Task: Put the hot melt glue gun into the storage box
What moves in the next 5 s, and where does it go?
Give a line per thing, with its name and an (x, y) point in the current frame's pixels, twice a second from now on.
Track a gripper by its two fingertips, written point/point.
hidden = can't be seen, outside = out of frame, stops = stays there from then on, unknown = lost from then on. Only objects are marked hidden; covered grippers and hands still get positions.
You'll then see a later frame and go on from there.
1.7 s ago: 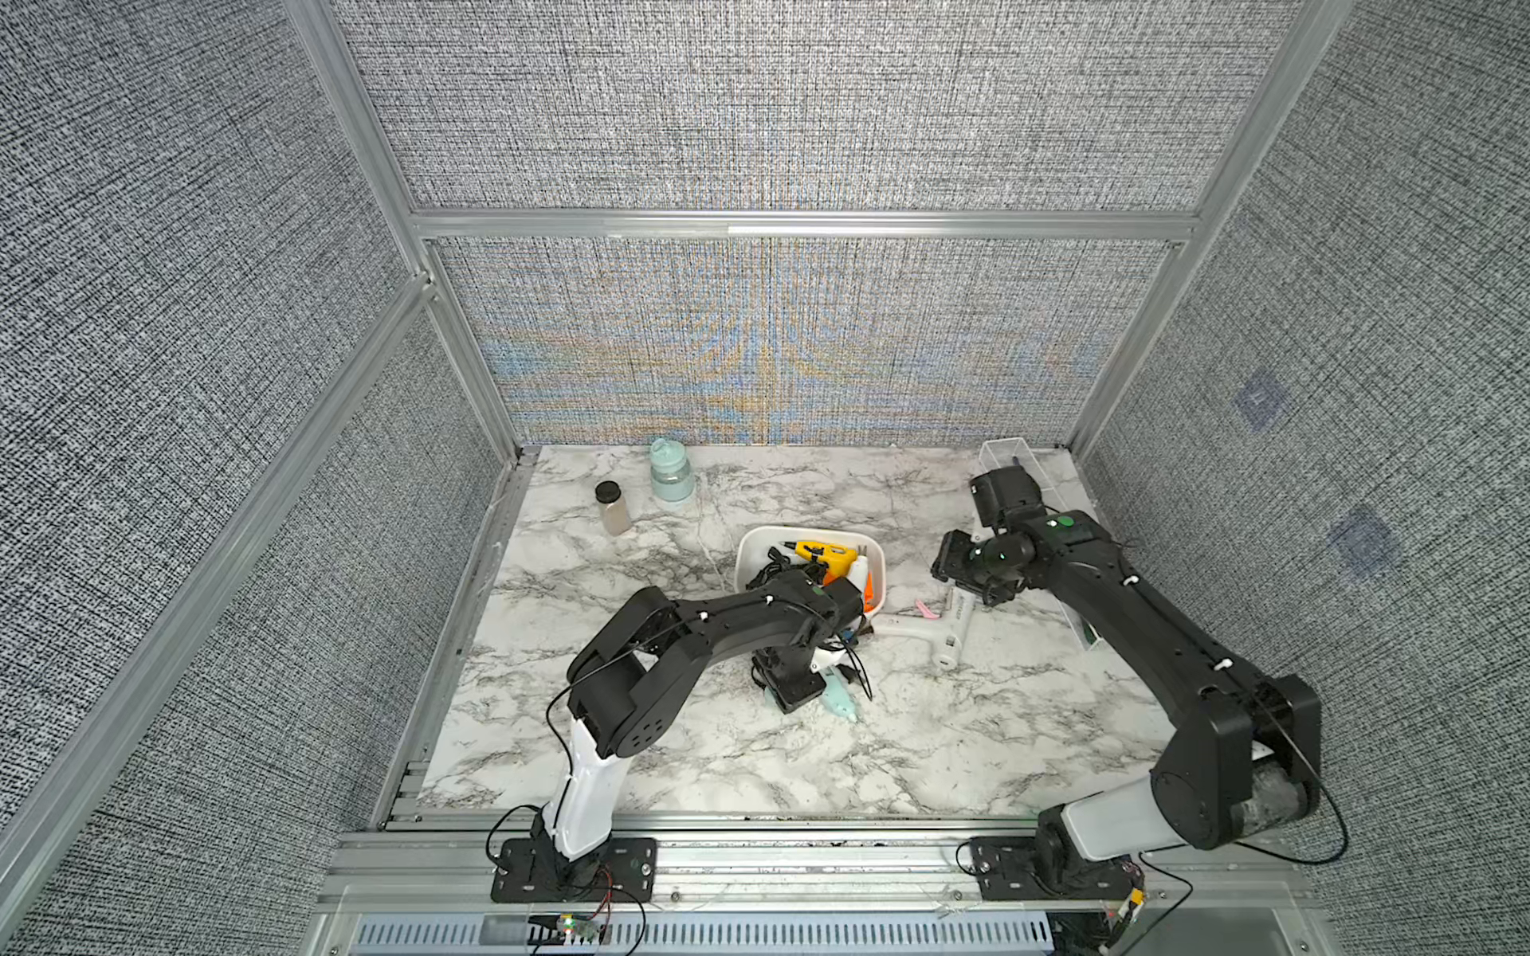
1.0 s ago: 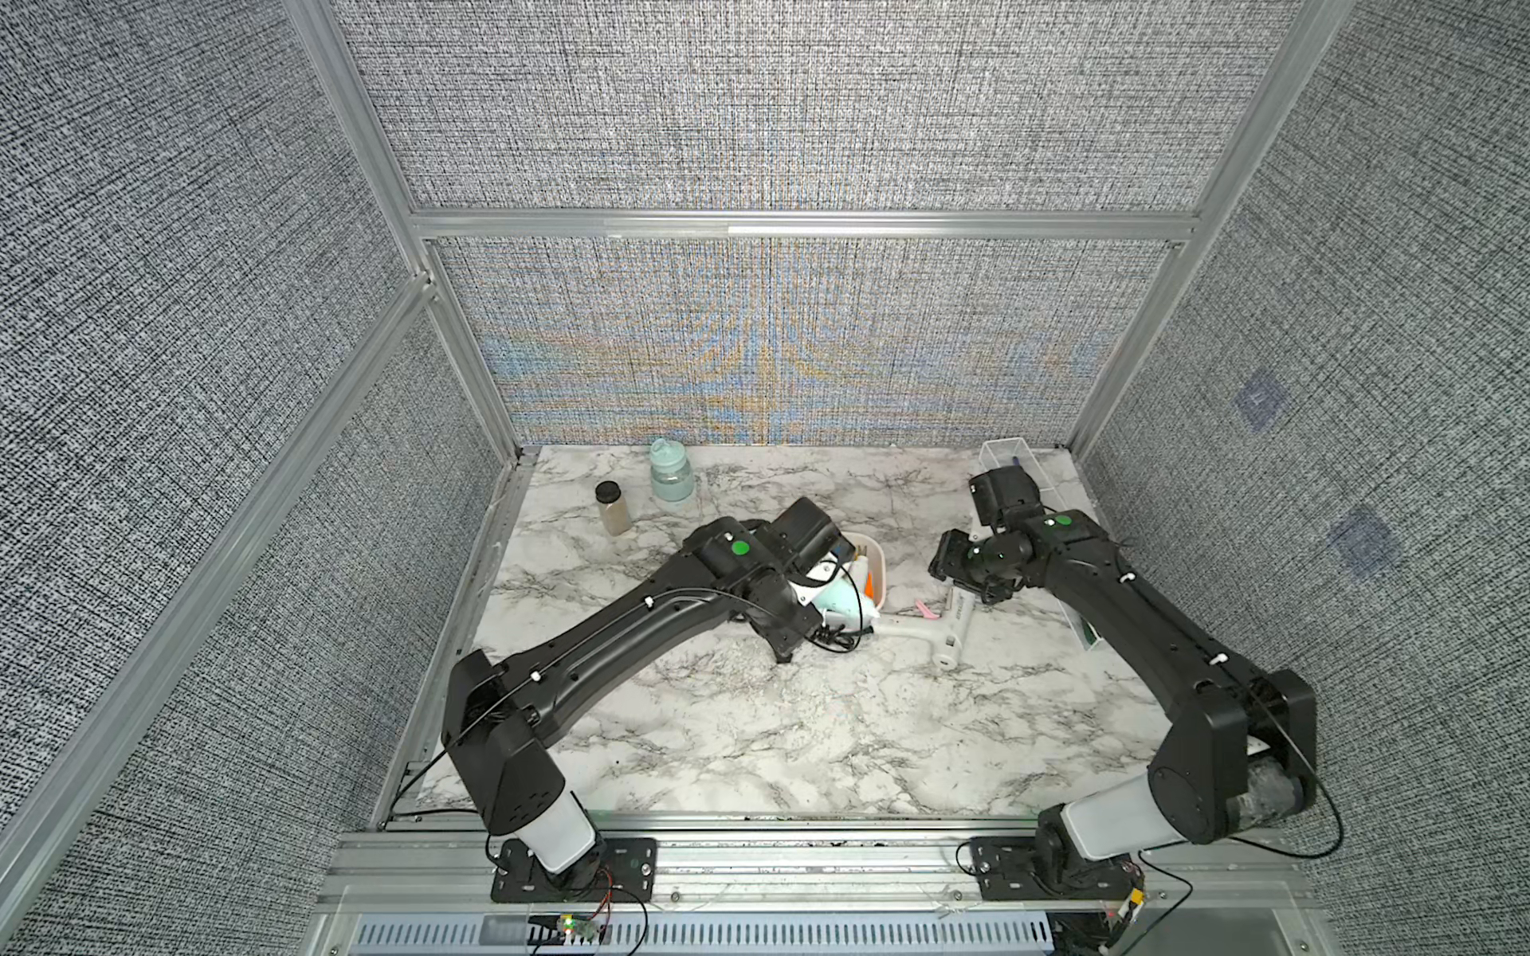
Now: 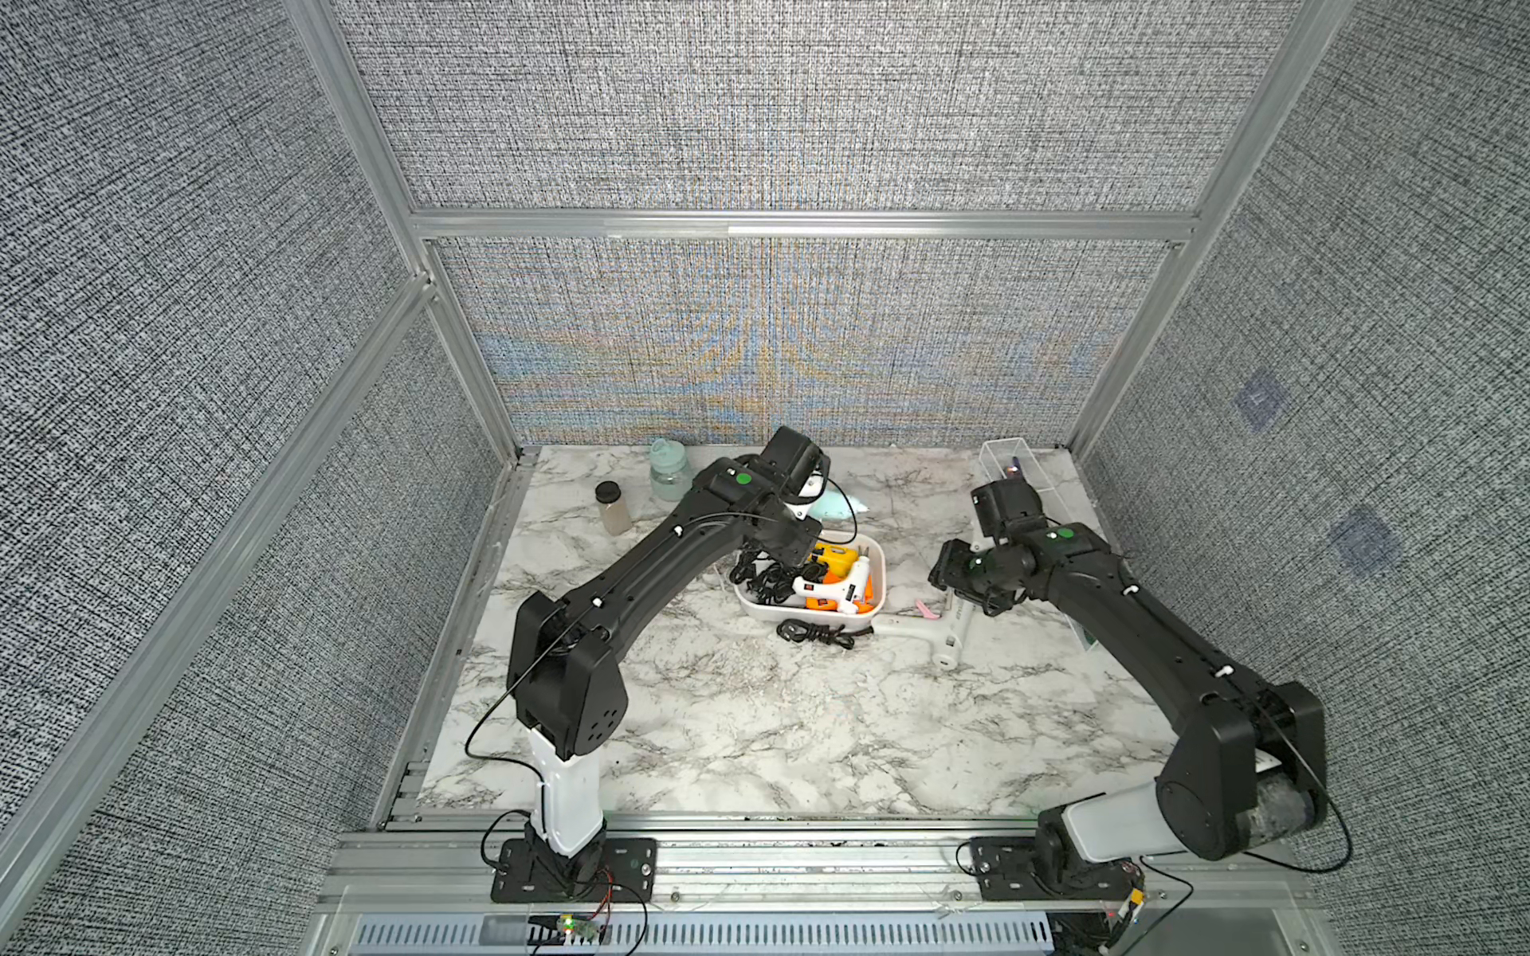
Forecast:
mint green glue gun: (827, 507) (829, 526) (825, 536) (820, 544) (813, 552) (803, 561) stops
robot's left gripper: (787, 539)/(803, 547) (793, 568)/(809, 573) (806, 573)/(822, 574) (787, 576)/(804, 578) (769, 576)/(797, 585) (759, 540)/(799, 551) (739, 554)/(744, 554) (740, 557)/(745, 558) (755, 587)/(761, 587) (758, 577)/(783, 580) (731, 549)/(748, 551)

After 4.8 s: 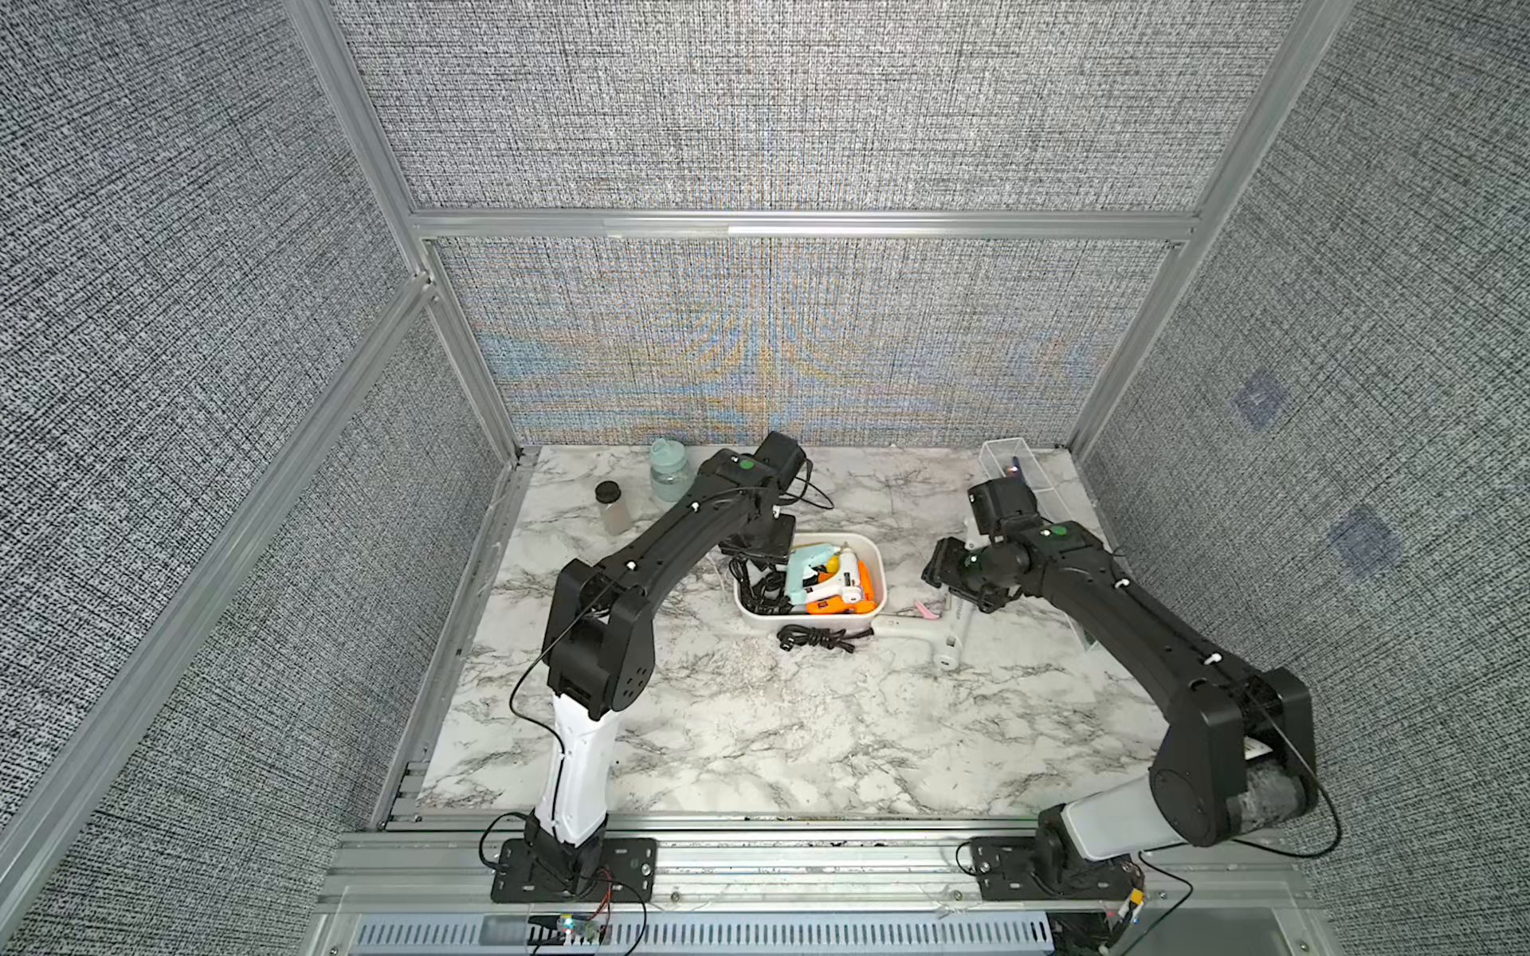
large white glue gun with pink trigger: (935, 626) (935, 626) (935, 626) (935, 626) (935, 626) (949, 612) (967, 553) (894, 516) (853, 528) (844, 563) (843, 568)
robot's left gripper: (747, 551)/(779, 556) (739, 559)/(745, 559) (744, 571)/(754, 572) (712, 505)/(754, 506) (652, 536)/(696, 534) (648, 536)/(691, 533) (649, 533)/(691, 530) (646, 538)/(689, 533) (650, 554)/(690, 547) (708, 595)/(738, 586) (733, 592)/(757, 584)
robot's right gripper: (924, 575)/(957, 589) (924, 576)/(957, 590) (925, 578)/(957, 593) (929, 596)/(971, 619) (933, 610)/(983, 638) (960, 609)/(981, 621) (990, 530)/(1017, 540) (894, 469)/(917, 477) (859, 498)/(883, 503) (850, 541)/(875, 546) (856, 545)/(879, 552)

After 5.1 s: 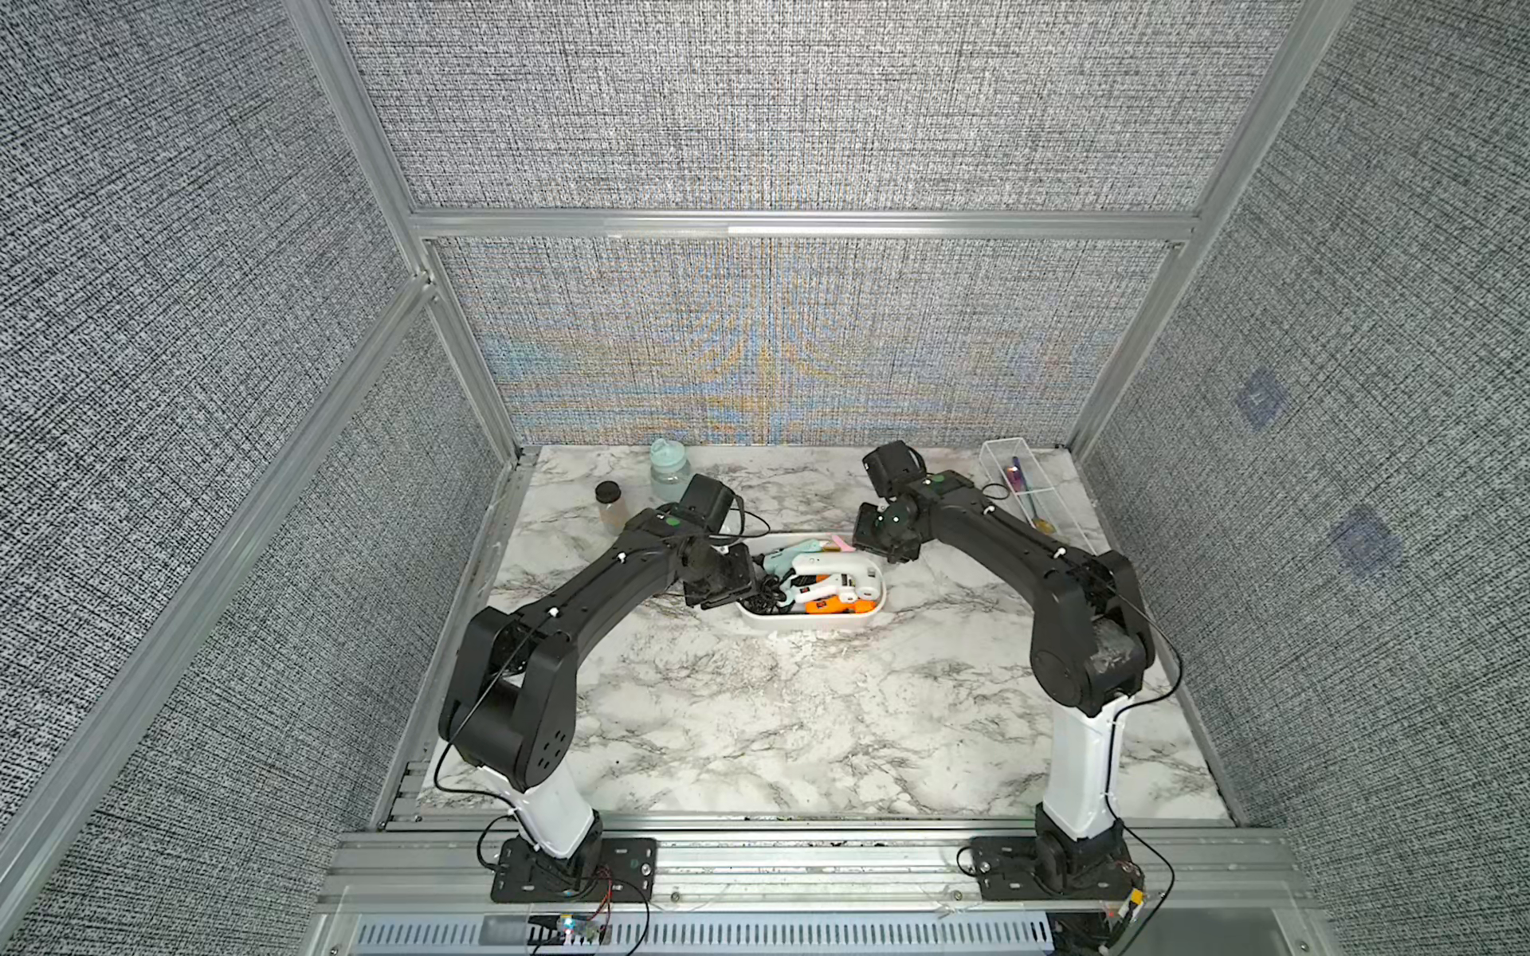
robot's left gripper: (736, 598)/(759, 590) (759, 581)/(766, 578) (751, 569)/(756, 568) (742, 583)/(749, 581) (725, 580)/(755, 574) (712, 552)/(747, 547) (534, 563)/(605, 552) (488, 601)/(549, 573) (503, 605)/(559, 578) (525, 588)/(583, 570) (526, 587)/(585, 570)
robot's right gripper: (857, 542)/(880, 549) (860, 543)/(884, 551) (846, 548)/(870, 555) (839, 564)/(862, 570) (837, 564)/(866, 571) (837, 543)/(880, 552) (961, 534)/(1022, 542) (989, 556)/(1052, 563) (988, 583)/(1049, 591) (991, 571)/(1053, 581) (991, 571)/(1053, 581)

